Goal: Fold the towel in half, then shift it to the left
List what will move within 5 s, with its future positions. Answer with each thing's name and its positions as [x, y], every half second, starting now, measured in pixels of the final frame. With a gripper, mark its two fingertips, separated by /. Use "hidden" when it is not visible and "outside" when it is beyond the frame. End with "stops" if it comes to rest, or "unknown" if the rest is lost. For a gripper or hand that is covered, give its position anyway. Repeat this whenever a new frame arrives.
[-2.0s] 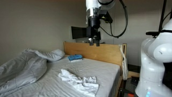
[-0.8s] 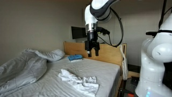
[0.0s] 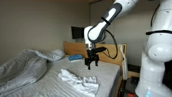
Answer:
gripper: [97, 66]/[90, 69] [102, 74]/[95, 78] [101, 74]/[95, 78] [98, 71]/[92, 76] [94, 71]/[88, 76] [87, 67]/[80, 72] [86, 68]/[80, 72] [85, 72]/[79, 76] [80, 75]/[74, 79] [78, 78]/[73, 81] [76, 78]/[74, 79]

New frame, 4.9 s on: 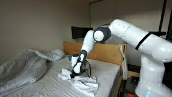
gripper: [76, 78]/[74, 79] [77, 76]/[76, 77] [80, 76]/[77, 77] [82, 74]/[77, 78] [87, 76]/[81, 79] [89, 74]/[83, 76] [91, 77]/[84, 80] [98, 80]/[91, 84] [97, 82]/[91, 86] [96, 84]/[91, 88] [94, 85]/[92, 87]

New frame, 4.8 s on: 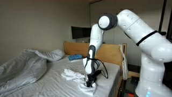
white towel: [81, 80] [81, 80] [81, 80] [80, 78] [78, 74] [75, 73] [72, 72] [72, 73] stops
gripper: [95, 85]/[92, 88] [93, 86]/[93, 86] [91, 82]/[91, 83] [88, 75]/[87, 76] [83, 68]/[82, 69] [75, 62]/[75, 62] [70, 62]/[69, 62] [68, 64]/[68, 65] [69, 64]/[66, 66] [70, 61]/[65, 65] [74, 64]/[69, 68]

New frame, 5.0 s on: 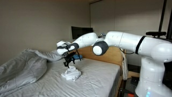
white towel: [71, 74] [71, 74] [71, 74] [71, 75] [71, 75] [70, 75] [67, 74] [61, 73] [50, 77] [40, 85] [33, 94]
gripper: [74, 64]/[69, 68] [78, 66]/[72, 70] [78, 69]/[73, 73] [77, 72]/[72, 75] [76, 76]/[71, 78] [73, 76]/[71, 77] [70, 76]/[69, 77] [63, 73]/[62, 74] [53, 75]/[51, 76] [41, 85]/[39, 87] outside

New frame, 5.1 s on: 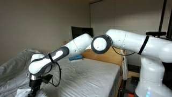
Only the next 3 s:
gripper: outside outside [42, 94]/outside [48, 76]/[42, 82] [60, 64]/[54, 68] [70, 61]/[64, 65] [78, 63]/[72, 67]

